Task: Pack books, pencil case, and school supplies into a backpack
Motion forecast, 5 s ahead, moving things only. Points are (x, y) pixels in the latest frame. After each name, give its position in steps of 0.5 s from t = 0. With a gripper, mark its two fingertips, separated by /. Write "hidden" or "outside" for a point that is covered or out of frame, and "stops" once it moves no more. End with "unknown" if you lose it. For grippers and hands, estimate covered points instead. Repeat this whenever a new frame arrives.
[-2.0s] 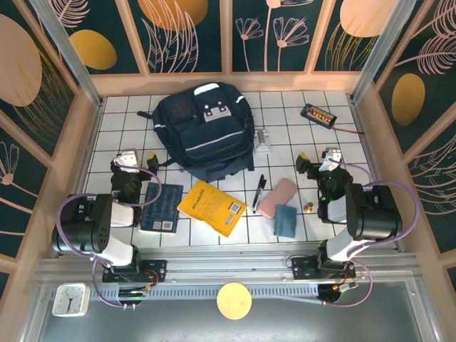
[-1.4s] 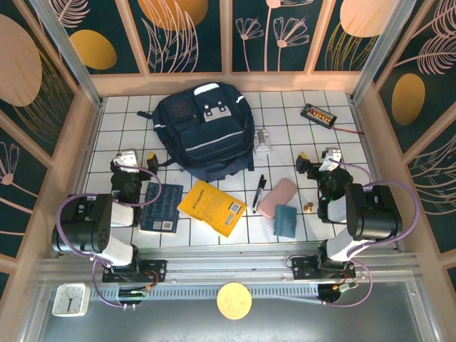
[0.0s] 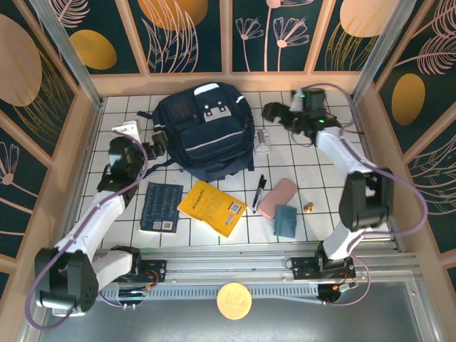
left gripper: (160, 131)/(162, 143) (187, 146)/(185, 156) (191, 153)/(189, 161) (192, 155)/(190, 161) (183, 150)/(176, 163) (180, 141)/(173, 155) (179, 141)/(173, 153) (178, 142)/(173, 153) (178, 145)/(173, 154) stops
right gripper: (264, 109)/(269, 120) (240, 138)/(256, 150) (240, 137)/(252, 148) (248, 136)/(254, 142) (253, 136)/(257, 140) (254, 137)/(258, 141) (251, 136)/(261, 143) (234, 140)/(252, 158) (229, 144)/(245, 162) (236, 147)/(250, 161) (238, 144)/(245, 152)

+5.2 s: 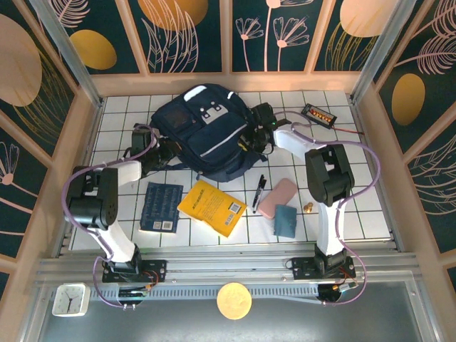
left gripper: (180, 146)/(177, 153) (183, 142)/(181, 151) (207, 167)/(205, 173) (208, 166)/(206, 172) (208, 165)/(206, 170) (208, 165)/(206, 170) (205, 166)/(204, 170) (203, 166)/(202, 171) (193, 165)/(193, 169) (193, 164)/(193, 167) (205, 165)/(204, 168)
right gripper: (239, 143)/(243, 148) (236, 121)/(241, 127) (236, 112)/(243, 119) (240, 126)/(247, 132) (245, 140)/(250, 144) (247, 146)/(252, 149) (246, 139)/(251, 143) (245, 132)/(250, 137) (246, 131)/(251, 135) (250, 133)/(254, 136) (249, 126)/(254, 130)

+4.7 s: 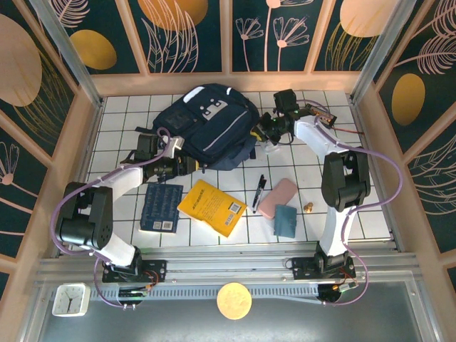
dark blue book: (161, 207) (161, 207) (161, 207) (161, 207) (161, 207) (161, 207) (161, 207) (161, 207) (162, 207) (165, 205) (169, 200)
left gripper: (199, 164)/(198, 167) (207, 165)/(206, 168) (208, 161)/(208, 163) (203, 158)/(202, 161) (184, 152)/(183, 156) (168, 152)/(167, 157) (165, 151)/(164, 159) (180, 168)/(171, 183) (190, 195)/(180, 216) (198, 194)/(187, 215) (203, 185)/(191, 208)
right gripper: (251, 133)/(255, 136) (248, 123)/(253, 127) (247, 122)/(252, 126) (248, 124)/(253, 128) (253, 133)/(258, 136) (255, 139)/(260, 143) (252, 143)/(263, 151) (236, 157)/(255, 163) (218, 185)/(235, 185) (219, 191)/(236, 191) (219, 191)/(235, 193)

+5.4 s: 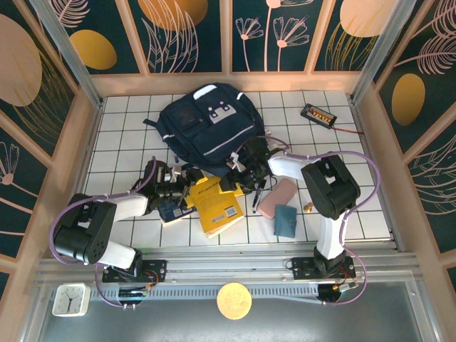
yellow book: (215, 205) (218, 204) (223, 197) (230, 167) (220, 139) (218, 137) (217, 134) (212, 133) (213, 137) (244, 136) (295, 131)
left gripper: (207, 179)/(195, 203) (204, 183)/(192, 204) (202, 177)/(190, 196) (204, 140)/(192, 158) (203, 134)/(197, 151) (196, 127)/(195, 144) (199, 130)/(195, 146) (196, 119)/(192, 137) (201, 127)/(195, 141) (218, 130)/(213, 141) (245, 130)/(241, 139)
right gripper: (219, 192)/(235, 195) (224, 192)/(234, 195) (230, 187)/(236, 190) (242, 162)/(245, 163) (236, 132)/(237, 128) (234, 130)/(234, 127) (232, 127)/(234, 123) (228, 125)/(229, 123) (224, 128)/(225, 125) (250, 131)/(252, 130) (296, 134)/(299, 137)

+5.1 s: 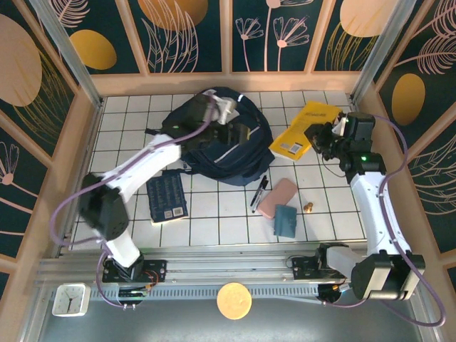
navy backpack: (218, 135) (218, 135) (218, 135) (218, 137) (217, 140) (220, 141) (224, 142) (227, 142) (223, 141) (219, 139) (218, 139)
yellow book: (306, 130) (311, 141) (309, 142) (300, 141) (290, 141) (274, 140) (253, 137) (237, 137) hidden hidden hidden
left gripper: (250, 130)/(247, 138) (264, 151)/(257, 159) (259, 153)/(256, 157) (253, 144)/(250, 147) (247, 134)/(244, 137) (244, 124)/(241, 127) (243, 113)/(240, 116) (243, 110)/(241, 113) (246, 111)/(244, 114) (231, 115)/(224, 119) (202, 121)/(189, 127)
right gripper: (305, 135)/(309, 138) (310, 143)/(313, 146) (309, 143)/(312, 146) (300, 143)/(304, 146) (292, 143)/(295, 147) (277, 142)/(280, 146) (257, 141)/(260, 144) (248, 142)/(251, 147) (255, 144)/(267, 154) (241, 143)/(259, 154) (207, 141)/(227, 148)

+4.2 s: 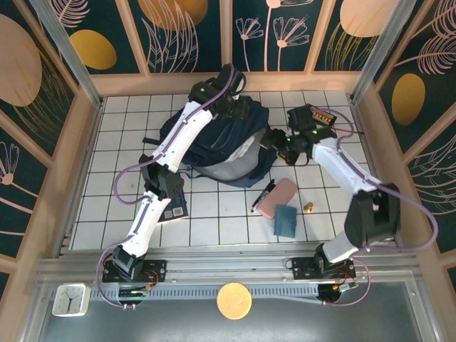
dark blue book: (167, 198) (167, 198) (167, 198) (168, 198) (168, 198) (168, 198) (173, 196) (178, 194) (182, 179) (187, 165) (192, 159)
left gripper: (248, 111)/(246, 115) (219, 117)/(210, 122) (190, 140)/(175, 151) (165, 179)/(146, 199) (161, 184)/(147, 202) (158, 190)/(147, 204) (161, 187)/(153, 201) (165, 185)/(158, 197) (168, 171)/(161, 184) (171, 157)/(163, 171) (172, 152)/(167, 166)
right gripper: (261, 145)/(279, 157) (227, 142)/(247, 152) (200, 152)/(219, 158) (185, 176)/(202, 178) (179, 183)/(195, 184) (173, 190)/(188, 190) (177, 190)/(193, 191) (182, 191)/(197, 192) (187, 180)/(203, 184) (192, 170)/(208, 175) (195, 163)/(204, 164)

